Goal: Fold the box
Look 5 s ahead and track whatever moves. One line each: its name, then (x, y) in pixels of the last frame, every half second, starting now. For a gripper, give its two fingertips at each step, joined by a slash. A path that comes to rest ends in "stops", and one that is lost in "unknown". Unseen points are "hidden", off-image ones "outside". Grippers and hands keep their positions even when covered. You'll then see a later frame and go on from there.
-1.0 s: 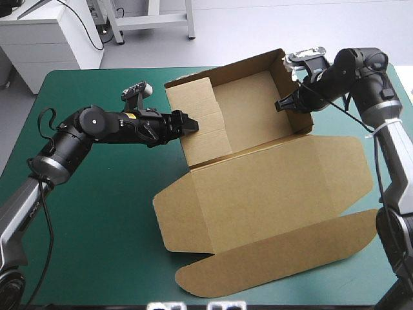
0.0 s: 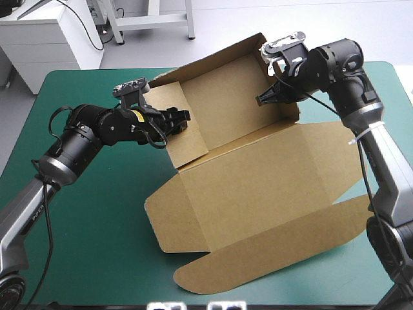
brown cardboard box: (252, 168) (254, 167) (246, 169) (236, 174) (238, 181) (237, 184) stops
left gripper: (185, 125)/(170, 131) (173, 127)/(166, 129) (165, 127)/(159, 129) (170, 120)/(165, 122) (179, 129)/(175, 129) (181, 130)/(177, 130) (189, 133)/(174, 133) (193, 120)/(172, 119) (186, 100)/(163, 100) (162, 99)/(132, 103) (131, 176)/(103, 182)
right gripper: (279, 102)/(284, 101) (282, 101)/(287, 100) (274, 103)/(279, 102) (273, 114)/(278, 113) (276, 123)/(281, 122) (277, 130)/(281, 129) (269, 136)/(287, 134) (264, 124)/(290, 122) (264, 112)/(292, 110) (270, 137)/(298, 133) (270, 138)/(290, 134)

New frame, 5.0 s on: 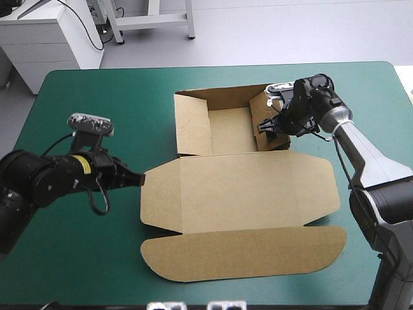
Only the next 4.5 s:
brown cardboard box: (237, 185) (246, 171) (255, 157) (319, 124) (347, 129) (348, 137) stops
left gripper: (131, 176)/(103, 181) (120, 197)/(109, 216) (108, 219)/(114, 252) (106, 223)/(116, 259) (105, 222)/(115, 259) (105, 225)/(115, 261) (105, 225)/(115, 261) (106, 225)/(116, 261) (102, 227)/(111, 269) (97, 228)/(107, 277)
right gripper: (270, 139)/(290, 134) (279, 124)/(293, 121) (289, 110)/(295, 109) (371, 96)/(376, 96) (404, 111)/(409, 112) (392, 114)/(412, 117) (367, 110)/(403, 118) (339, 105)/(392, 118) (343, 150)/(366, 176) (348, 197)/(339, 236)

